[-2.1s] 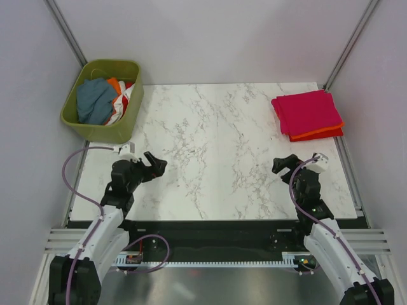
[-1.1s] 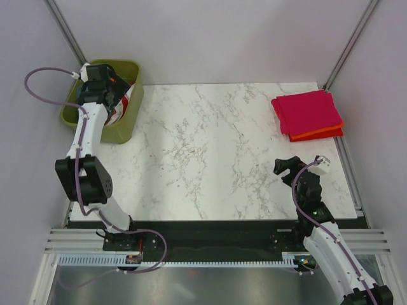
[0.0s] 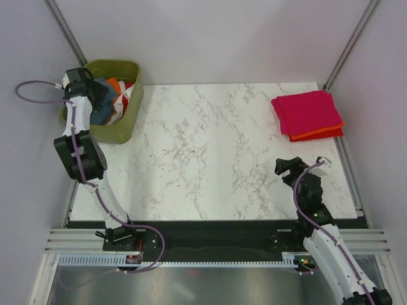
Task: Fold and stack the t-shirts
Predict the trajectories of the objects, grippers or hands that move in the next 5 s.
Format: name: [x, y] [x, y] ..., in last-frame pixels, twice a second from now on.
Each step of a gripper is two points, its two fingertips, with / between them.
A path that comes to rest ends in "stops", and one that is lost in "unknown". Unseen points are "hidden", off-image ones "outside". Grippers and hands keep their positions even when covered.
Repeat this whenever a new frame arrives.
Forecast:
blue-grey t-shirt: [96, 101] [95, 100] [101, 92] [148, 89] [228, 168] [216, 197] [216, 198] [216, 198] [214, 191] [208, 193] [205, 199]
robot's left gripper: [101, 105]/[108, 92] [111, 100]/[111, 100] [91, 78]/[91, 78] [165, 31]/[165, 31] [175, 126]/[184, 111] [178, 161]/[192, 154] [217, 171]/[234, 176] [230, 169]/[242, 175] [227, 169]/[227, 169] [175, 142]/[175, 142] [174, 154]/[174, 154]
robot's right gripper: [277, 160]/[289, 168] [278, 162]/[288, 169] [277, 161]/[288, 169] [277, 162]/[287, 169] [277, 162]/[289, 169] [262, 170]/[270, 173] [258, 170]/[265, 172] [281, 161]/[286, 163] [273, 164]/[285, 169] [246, 172]/[256, 172] [234, 187]/[245, 185]

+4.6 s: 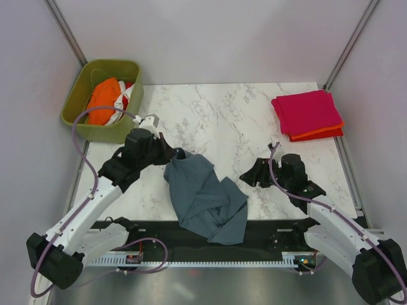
blue-grey t-shirt: [206, 198] [205, 199] [205, 199] [205, 200] [208, 182] [211, 163] [219, 179] [219, 179] [216, 172] [211, 159] [209, 161]
robot's left gripper: [175, 151]/[175, 151] [173, 155]/[173, 155] [171, 160]/[171, 160] [170, 165]/[170, 165] [151, 133]/[151, 133] [137, 174]/[154, 164] [156, 178]/[174, 170] [158, 185]/[168, 179] [157, 161]/[157, 161] [139, 134]/[139, 134] [156, 125]/[171, 116]
robot's right gripper: [240, 177]/[249, 177] [233, 186]/[244, 184] [226, 182]/[234, 179] [229, 180]/[229, 180] [255, 93]/[255, 93] [281, 127]/[281, 127] [274, 150]/[274, 150] [277, 148]/[277, 148] [282, 145]/[282, 145] [295, 134]/[295, 134] [276, 132]/[283, 137]

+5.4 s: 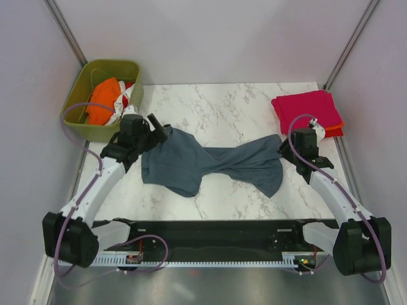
robot's left gripper: [150, 143]/[167, 133] [153, 169]/[168, 160] [154, 179]/[168, 169] [151, 181]/[163, 172] [146, 178]/[156, 171] [150, 175]/[156, 170] [151, 176]/[157, 172] [155, 167]/[155, 167] [146, 168]/[155, 161] [148, 178]/[157, 171] [154, 177]/[161, 172]
robot's right gripper: [278, 146]/[286, 152] [283, 152]/[288, 158] [280, 152]/[284, 157] [288, 149]/[288, 149] [288, 152]/[288, 152] [287, 153]/[287, 153] stops

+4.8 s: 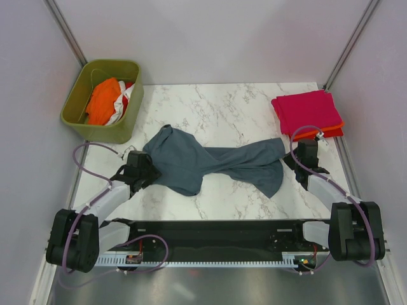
robot's left gripper: [152, 179]/[160, 173] [157, 174]/[158, 173] [155, 171]/[155, 171] [159, 148]/[159, 148] [159, 151]/[159, 151] [156, 177]/[156, 177] [165, 153]/[165, 153] [153, 148]/[165, 140] [144, 172]/[153, 165] [147, 173]/[154, 167] [152, 166]/[152, 165]

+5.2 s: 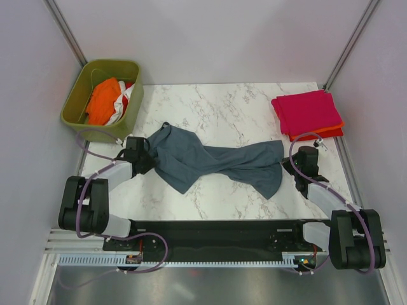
blue-grey t-shirt: [214, 161] [213, 162] [213, 157] [207, 144] [209, 154] [222, 183] [211, 121] [205, 78] [214, 117] [212, 133] [212, 141]
robot's left gripper: [154, 165]/[154, 165] [154, 163]/[154, 163] [149, 128]/[149, 128] [113, 85]/[113, 85] [19, 91]/[19, 91] [145, 70]/[145, 70] outside [145, 60]/[145, 60] [143, 126]/[143, 126] [143, 167]/[143, 167] [145, 168]/[145, 168]
robot's right gripper: [284, 159]/[284, 159] [285, 158]/[285, 158] [283, 125]/[283, 125] [305, 87]/[305, 87] [379, 102]/[379, 102] [299, 89]/[299, 89] [305, 44]/[305, 44] [283, 79]/[283, 79] [274, 134]/[274, 134] [279, 166]/[279, 166] [281, 172]/[281, 172]

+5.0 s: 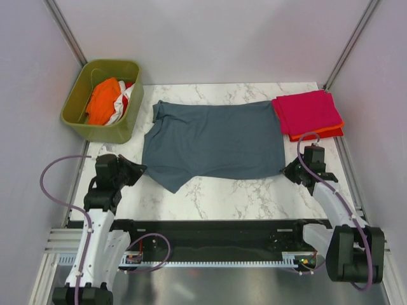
blue-grey t-shirt: [212, 142] [214, 135] [214, 133] [214, 131] stops
robot's left gripper: [145, 167]/[145, 167] [143, 138]/[143, 138] [150, 122]/[150, 122] [152, 108]/[152, 108] [157, 101]/[157, 101] [161, 96]/[161, 96] [152, 110]/[165, 96] [149, 158]/[160, 146] [149, 161]/[158, 148] [151, 163]/[156, 153] [152, 151]/[155, 142]
robot's right gripper: [281, 171]/[281, 171] [282, 150]/[282, 150] [281, 141]/[281, 141] [282, 141]/[282, 141] [283, 141]/[283, 141] [282, 135]/[283, 137] [284, 134]/[290, 141] [278, 153]/[282, 161] [281, 154]/[282, 157] [285, 155]/[285, 155] [285, 155]/[285, 155]

